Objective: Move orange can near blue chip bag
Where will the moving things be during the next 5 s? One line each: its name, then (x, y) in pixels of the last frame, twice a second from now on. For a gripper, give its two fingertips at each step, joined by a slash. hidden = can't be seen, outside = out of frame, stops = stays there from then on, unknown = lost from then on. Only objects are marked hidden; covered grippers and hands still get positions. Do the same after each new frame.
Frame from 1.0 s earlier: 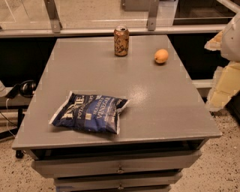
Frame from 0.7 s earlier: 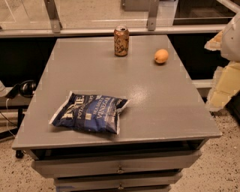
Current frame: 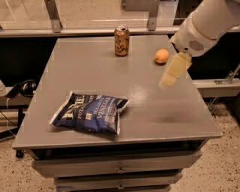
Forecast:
orange soda can: (121, 41) (121, 41) (121, 41) (122, 41) (123, 40) (123, 39) (125, 37) (134, 41) (151, 56) (158, 76) (157, 91)
robot gripper: (162, 87)/(171, 40) (134, 69)/(150, 35) (120, 57)/(135, 31) (113, 48)/(125, 28) (115, 44)/(123, 29) (116, 40)/(122, 31) (118, 37)/(121, 29) (129, 43)/(132, 33) (149, 59)/(151, 46) (157, 81)/(158, 65) (159, 96)/(159, 77)

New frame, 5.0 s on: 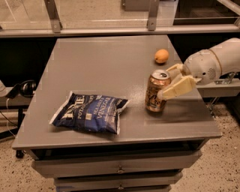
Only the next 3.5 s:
orange soda can: (157, 91) (152, 102) (146, 108) (139, 112) (132, 117) (133, 118) (137, 120) (137, 120)
robot gripper: (159, 96)/(159, 77) (155, 108)/(154, 86) (148, 116)/(147, 91) (141, 122)/(140, 95) (133, 129)/(132, 99) (132, 138)/(128, 97) (138, 150)/(130, 92) (141, 154)/(132, 90)

